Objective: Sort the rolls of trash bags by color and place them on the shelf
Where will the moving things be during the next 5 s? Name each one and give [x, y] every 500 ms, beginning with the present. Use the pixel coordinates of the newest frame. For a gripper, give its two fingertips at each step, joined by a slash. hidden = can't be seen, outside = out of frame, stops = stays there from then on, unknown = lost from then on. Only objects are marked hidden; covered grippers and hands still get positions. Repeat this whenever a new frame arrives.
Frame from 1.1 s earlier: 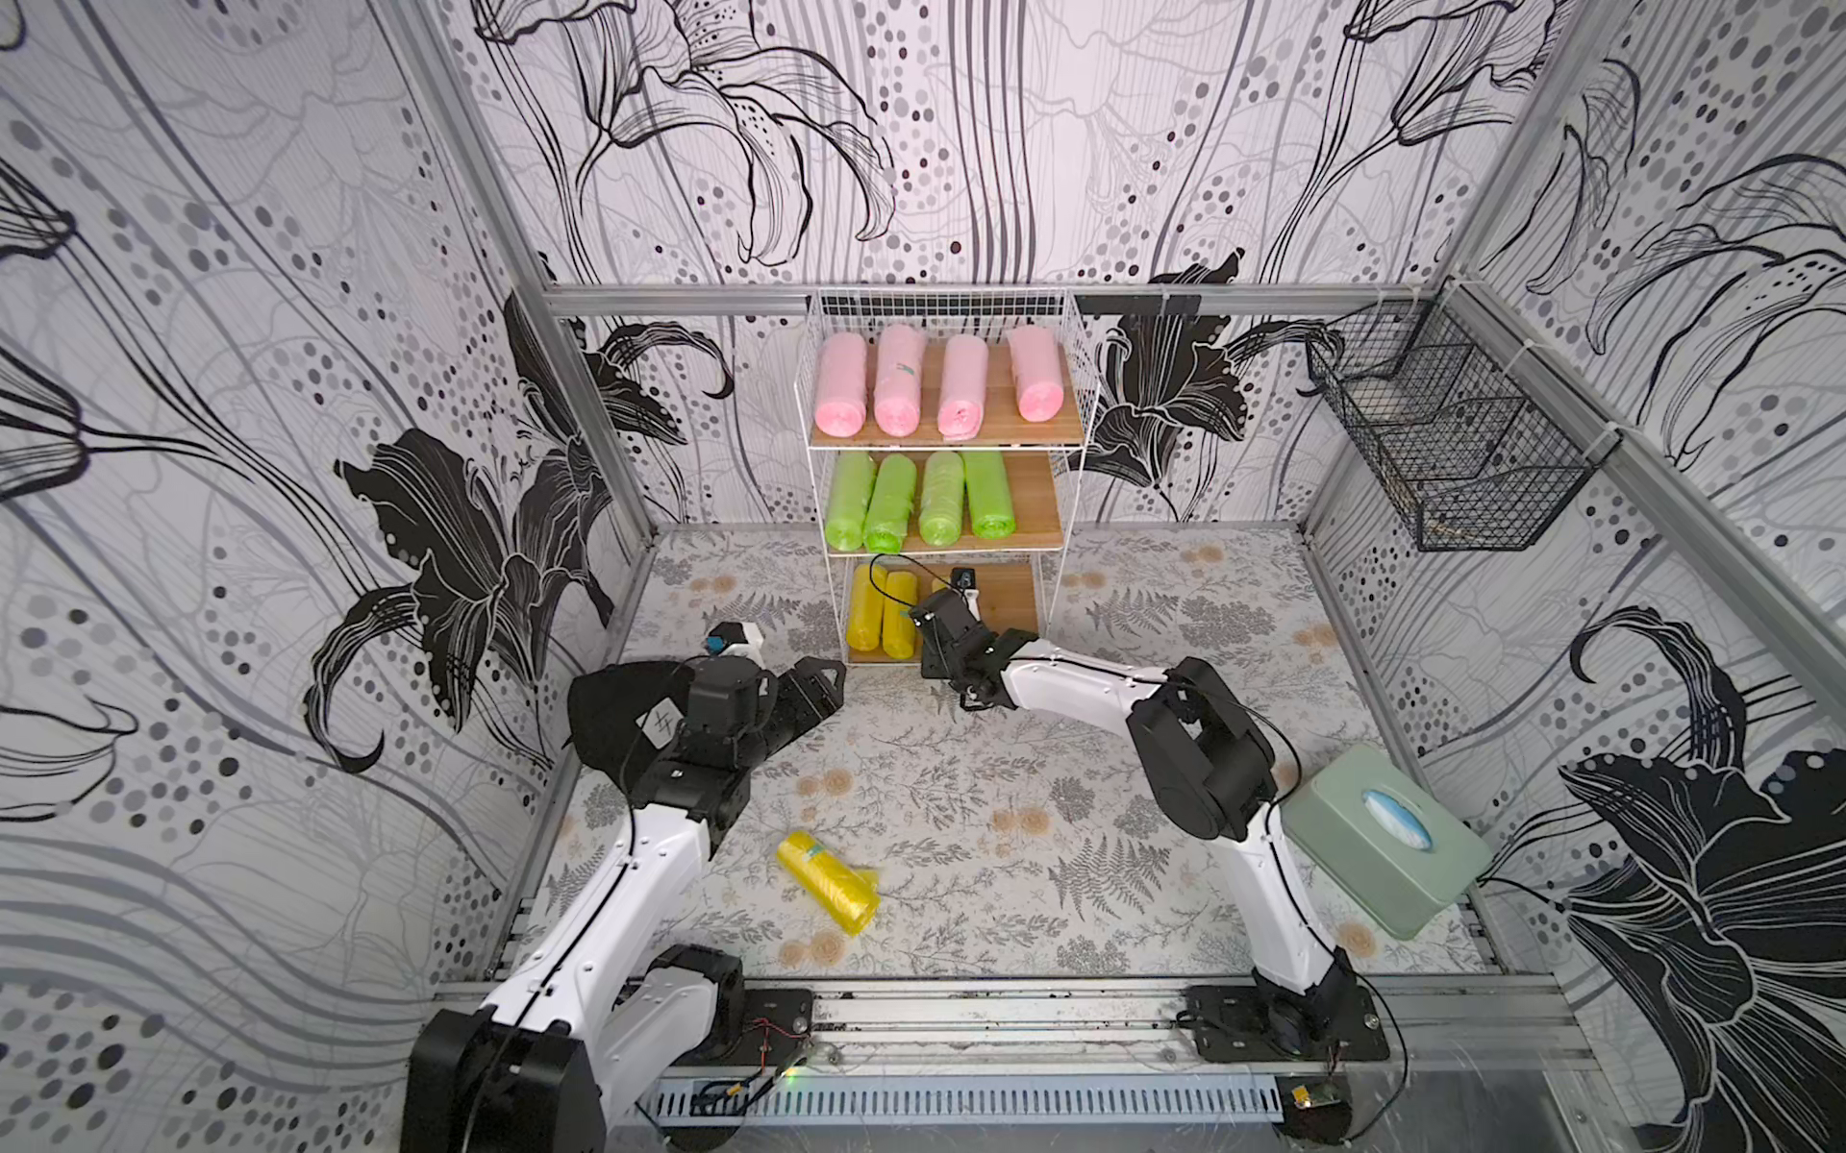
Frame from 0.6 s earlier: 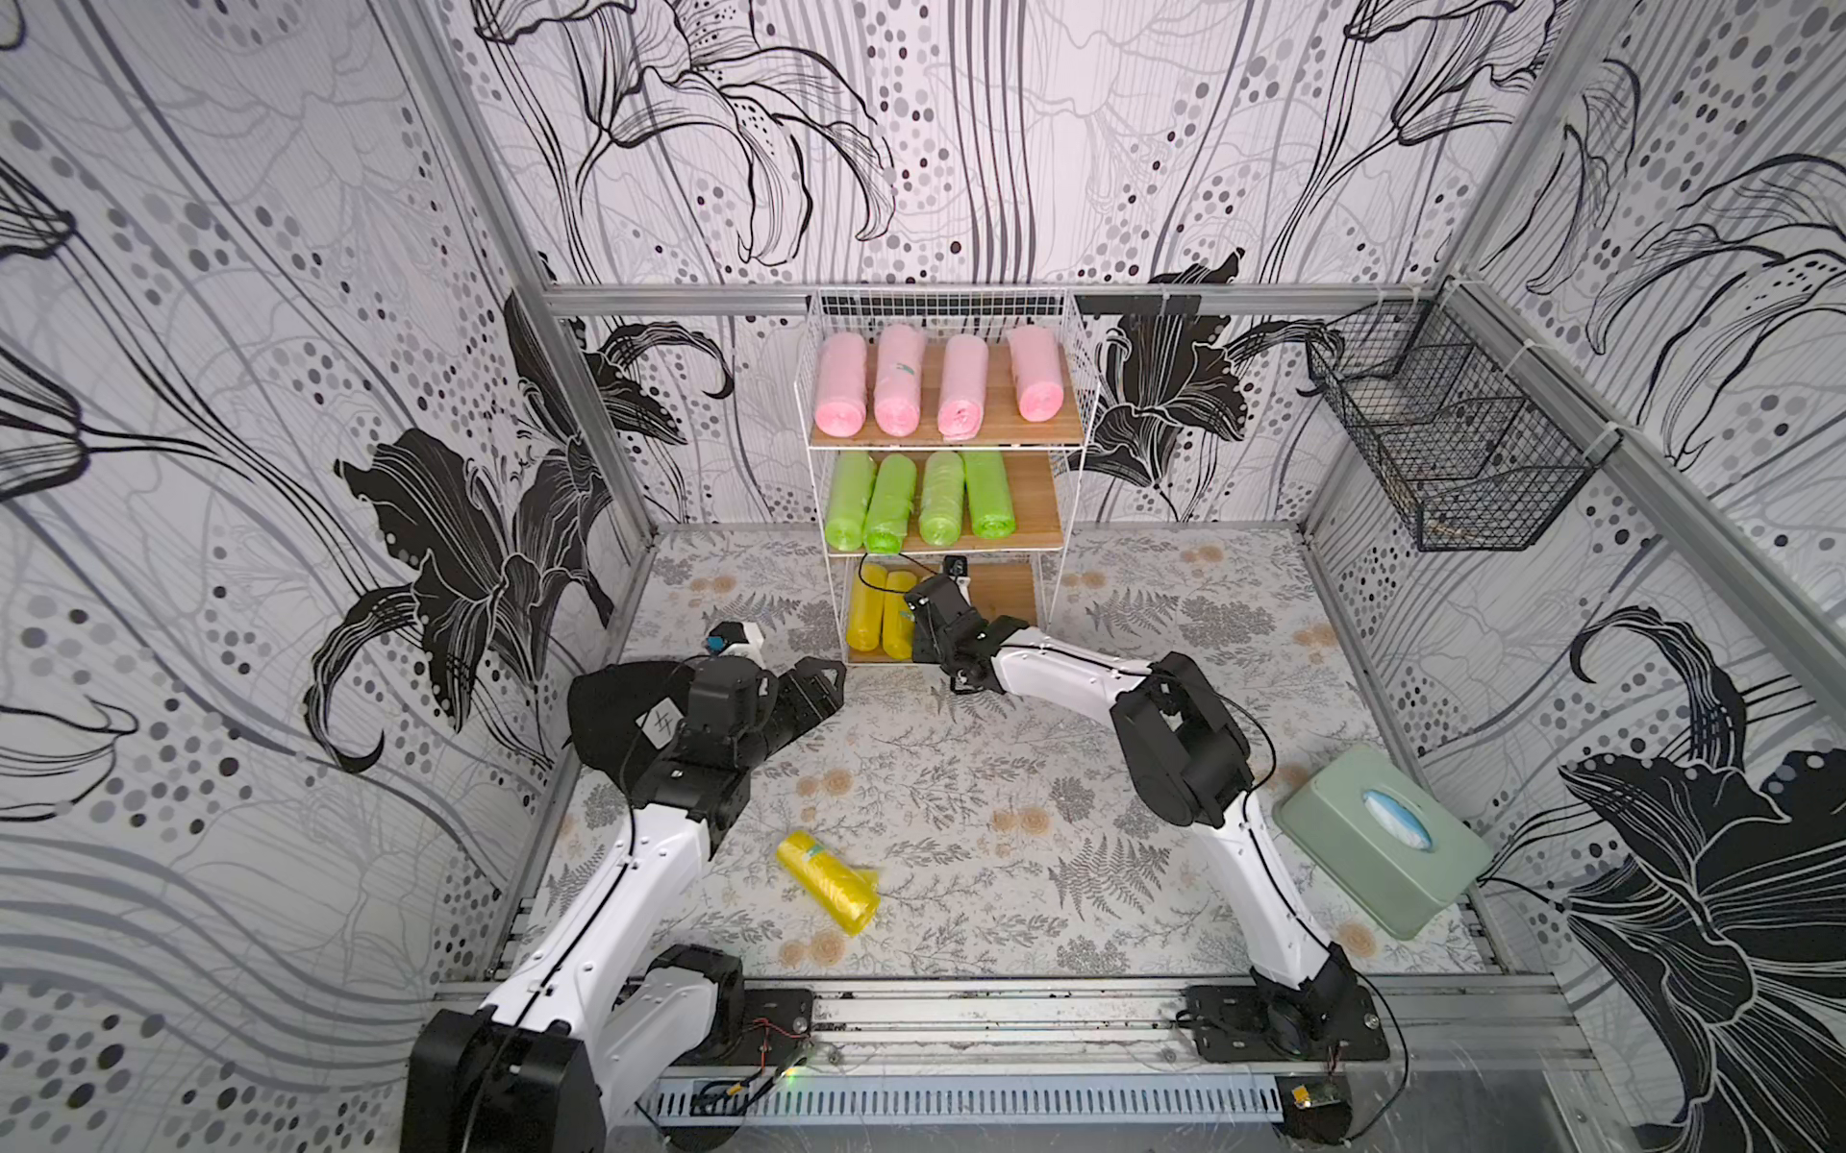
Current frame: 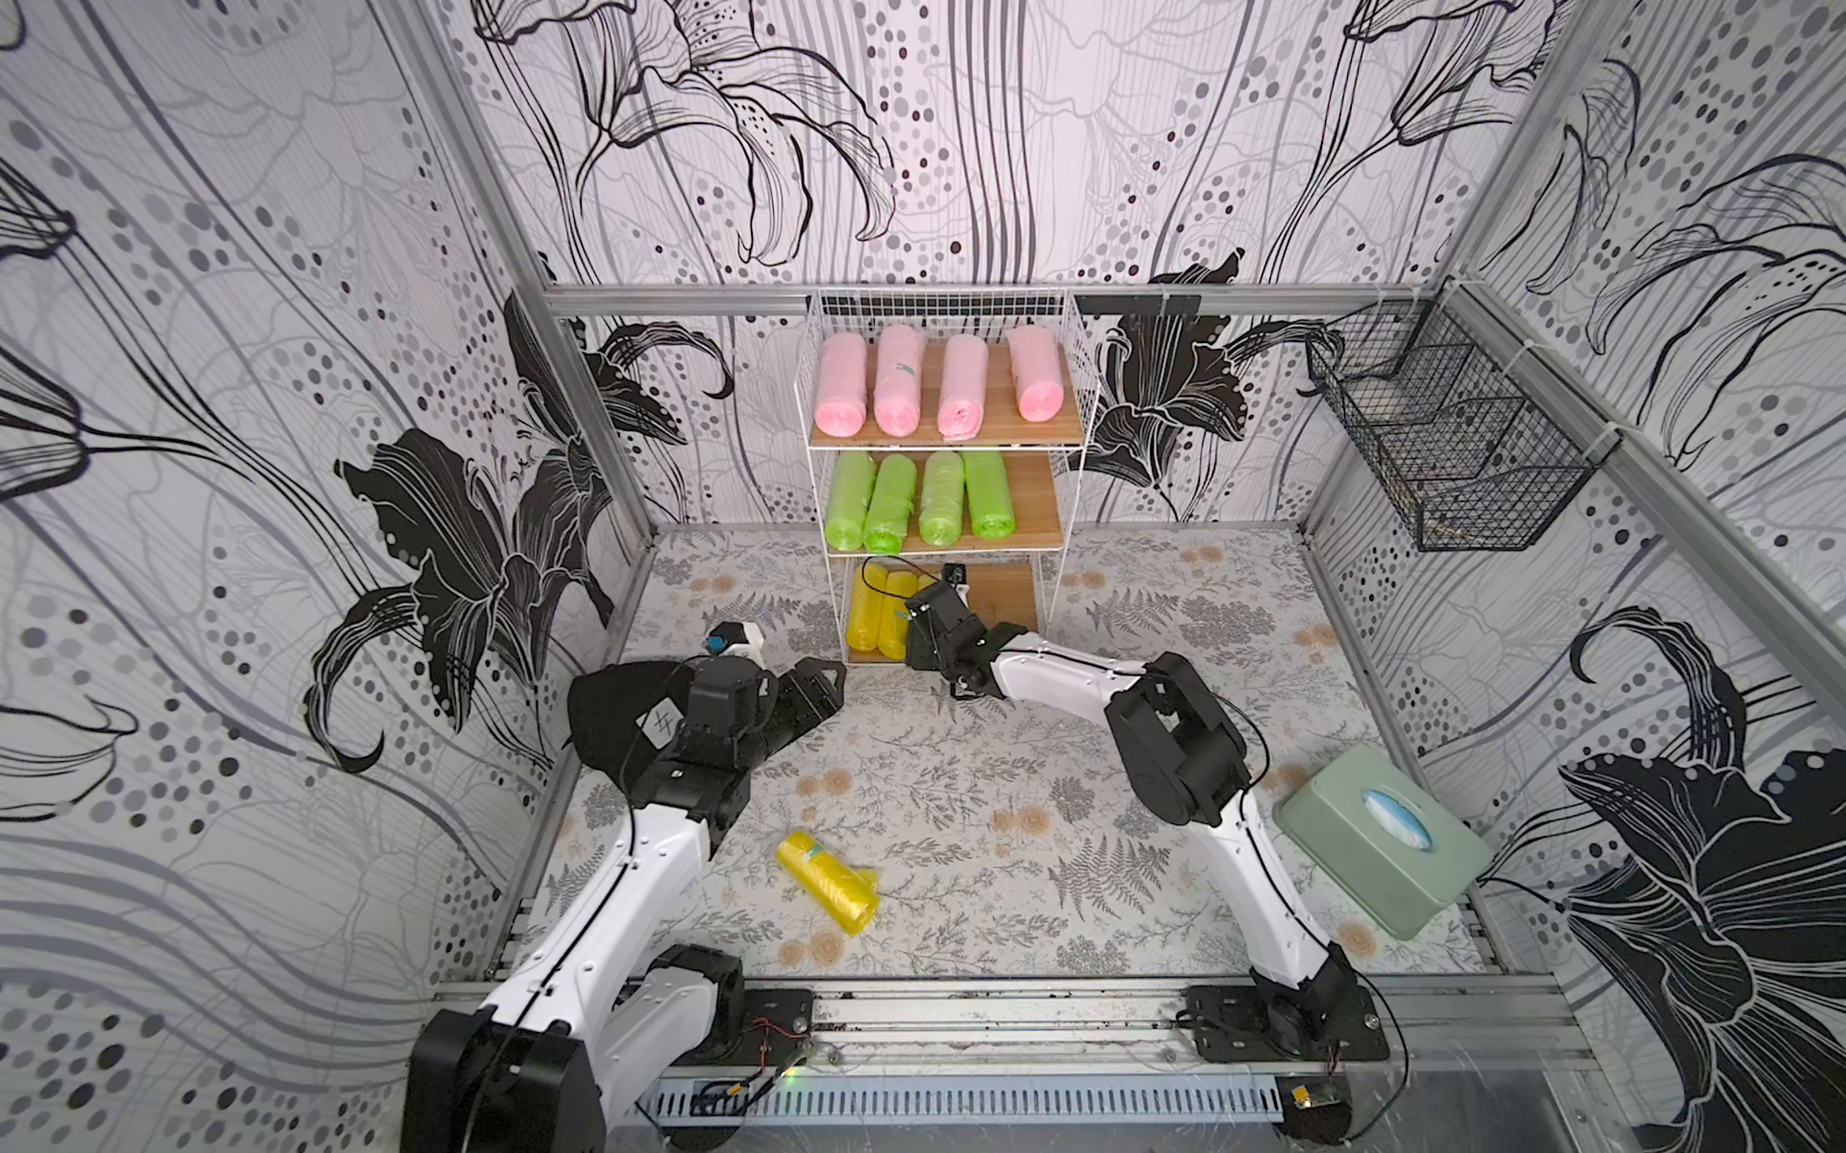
yellow trash bag roll: [828, 882] [828, 882] [828, 882] [828, 882] [828, 882] [824, 882] [852, 862] [907, 812] [973, 705] [975, 654] hidden
left gripper: [816, 663]/[845, 683] [817, 666]/[846, 684] [818, 674]/[846, 696] [805, 693]/[831, 726] [767, 681]/[794, 720] [758, 668]/[787, 707] [758, 662]/[788, 697] [765, 655]/[797, 684] [790, 646]/[824, 666] [835, 649]/[870, 669] [843, 649]/[877, 669]
right gripper: [909, 620]/[952, 611] [923, 651]/[959, 642] [931, 711]/[962, 695] [905, 832]/[931, 808] [846, 913]/[874, 881] [818, 913]/[850, 881] [844, 889]/[875, 861] [901, 835]/[930, 812] [963, 728]/[995, 715] [963, 670]/[995, 662] [959, 640]/[991, 632]

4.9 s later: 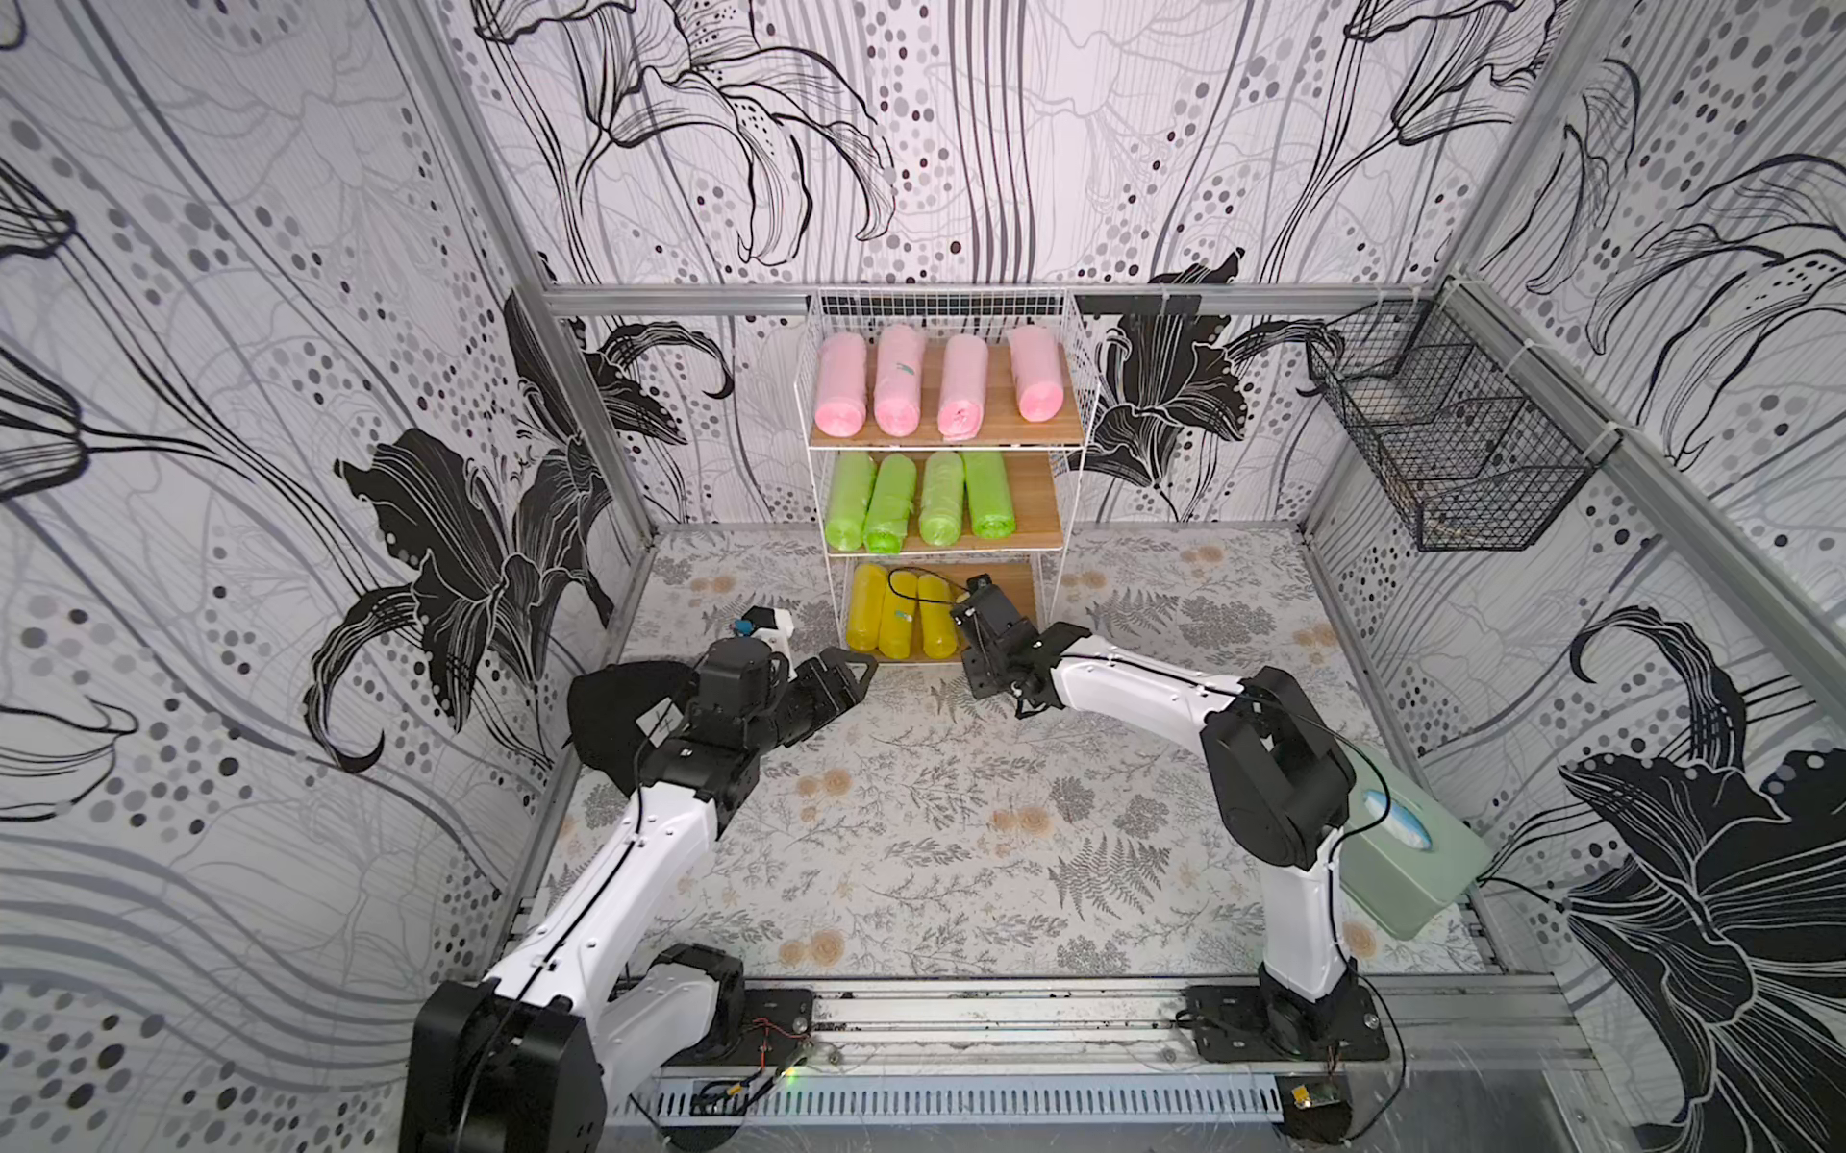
left gripper: [842, 649]/[877, 669] [844, 651]/[879, 671] [847, 651]/[881, 672] [848, 651]/[883, 672] [848, 651]/[882, 672] [807, 646]/[842, 657] [746, 646]/[787, 649] [709, 653]/[754, 651] [718, 668]/[767, 665] stops
right gripper: [960, 643]/[992, 634] [952, 630]/[986, 622] [947, 620]/[982, 613] [946, 620]/[987, 611] [964, 646]/[1004, 634] [1036, 649]/[1079, 637] [1186, 669]/[1229, 656] [1197, 684]/[1282, 679] [1170, 706]/[1230, 706] [1179, 686]/[1223, 695] [1175, 689]/[1220, 695]

